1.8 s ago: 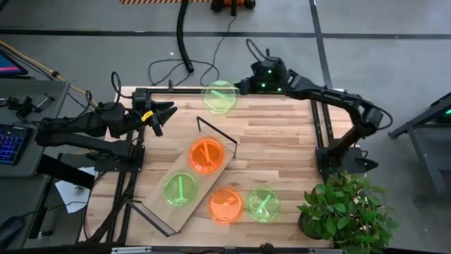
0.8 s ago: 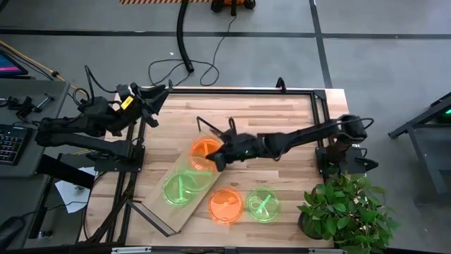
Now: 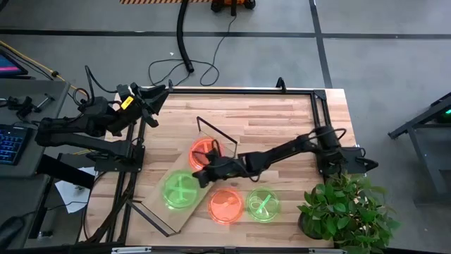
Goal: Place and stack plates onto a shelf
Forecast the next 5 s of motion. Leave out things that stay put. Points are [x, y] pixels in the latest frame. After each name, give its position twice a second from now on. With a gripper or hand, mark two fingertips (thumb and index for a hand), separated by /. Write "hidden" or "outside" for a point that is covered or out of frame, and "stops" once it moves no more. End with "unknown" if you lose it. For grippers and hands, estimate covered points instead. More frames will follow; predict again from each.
robot's left gripper: [166, 86]/[169, 90] [166, 86]/[169, 90] [166, 86]/[168, 90] [166, 86]/[168, 90] [166, 85]/[168, 90] [166, 86]/[169, 91] [197, 138]/[197, 140] [205, 156]/[205, 156] [204, 161]/[204, 161] [199, 164]/[199, 164] [206, 155]/[206, 155]
robot's right gripper: [194, 175]/[194, 175] [183, 178]/[183, 178] [188, 171]/[188, 171] [188, 169]/[189, 168] [196, 163]/[200, 157] [228, 171]/[228, 171] [254, 151]/[255, 151] [257, 144]/[257, 144] [259, 144]/[259, 144] [258, 144]/[258, 144] [255, 154]/[255, 154]

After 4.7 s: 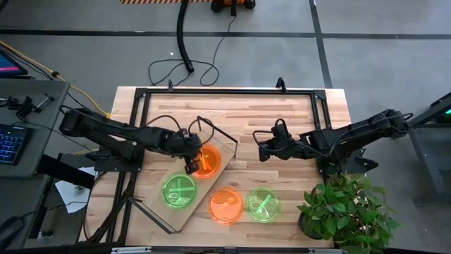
translucent green plate: [263, 204] [263, 204] [263, 204] [263, 204] [263, 204] [263, 204] [263, 204] [263, 204] [260, 205] [255, 208] [248, 204]
translucent orange plate: [225, 205] [225, 205] [225, 205] [225, 205] [225, 205] [225, 205] [225, 205] [225, 205] [223, 206] [218, 206] [216, 206]
robot's left gripper: [199, 153]/[199, 153] [205, 154]/[205, 154] [196, 136]/[196, 136] [195, 134]/[195, 134] [195, 142]/[195, 142] stops
robot's right gripper: [258, 144]/[258, 144] [256, 163]/[256, 163] [250, 190]/[252, 184] [240, 195]/[244, 189] [261, 189]/[265, 181] [272, 190]/[274, 181] [272, 195]/[275, 188] [270, 195]/[273, 189] [272, 191]/[273, 190] [263, 192]/[263, 192] [258, 189]/[258, 189]

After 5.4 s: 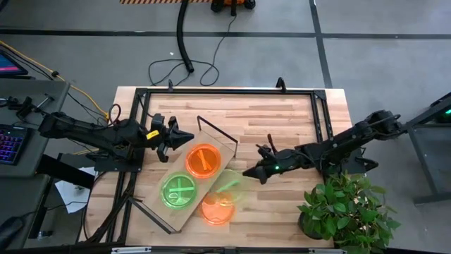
translucent green plate: [228, 188] [196, 187] [182, 187] [180, 189] stops
translucent orange plate: [216, 206] [216, 206] [216, 206] [216, 206] [216, 206] [216, 206] [216, 206] [216, 206] [216, 206] [218, 206] [225, 202]
robot's right gripper: [244, 174]/[244, 174] [209, 172]/[209, 172] [196, 173]/[196, 173] [193, 172]/[195, 170] [199, 187]/[201, 181] [242, 210]/[245, 201] [233, 198]/[239, 195] [232, 199]/[239, 196] [229, 201]/[236, 198] [232, 200]/[236, 199] [247, 190]/[248, 190]

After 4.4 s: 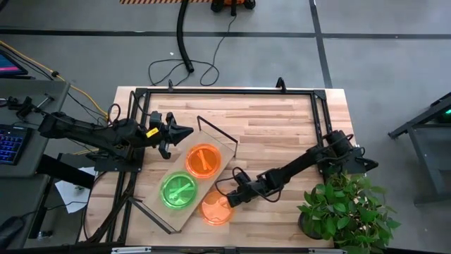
translucent orange plate: [216, 207] [224, 202] [231, 198] [233, 190] [213, 171] [206, 163] [203, 160] stops
robot's left gripper: [193, 130]/[193, 130] [193, 130]/[193, 130] [193, 127]/[193, 127] [192, 124]/[192, 124] [191, 123]/[191, 123] [190, 125]/[190, 125] [190, 125]/[190, 125] [188, 131]/[188, 131] [183, 128]/[183, 128] [181, 121]/[181, 121] [174, 127]/[174, 127]
robot's right gripper: [231, 201]/[236, 199] [241, 194]/[241, 194] [265, 182]/[265, 182] [252, 188]/[252, 188] [228, 161]/[228, 161] [222, 155]/[222, 155] [216, 154]/[220, 153] [229, 158]/[233, 154] [250, 141]/[253, 138] [271, 138]/[271, 138] [266, 145]/[266, 145]

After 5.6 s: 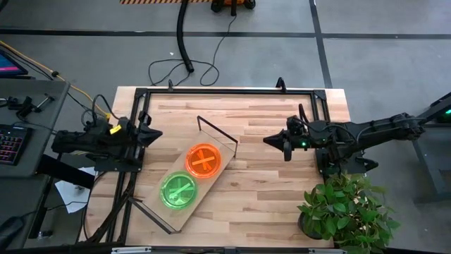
robot's left gripper: [163, 133]/[163, 133] [171, 139]/[171, 139] [175, 141]/[175, 141] [176, 142]/[176, 142] stops
robot's right gripper: [264, 140]/[264, 140] [267, 138]/[267, 138] [275, 137]/[275, 137] [276, 149]/[276, 149] [286, 148]/[286, 148] [284, 149]/[284, 149] [285, 154]/[285, 154] stops

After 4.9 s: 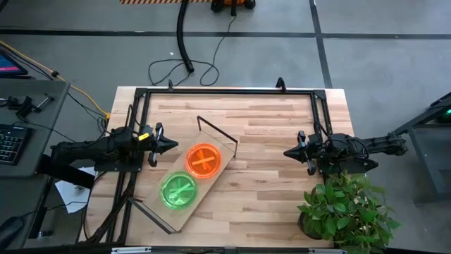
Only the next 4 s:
human hand: outside outside outside [0, 235]/[9, 232] [0, 234]/[12, 231] [0, 232]/[11, 228] [0, 229]/[10, 225] stops

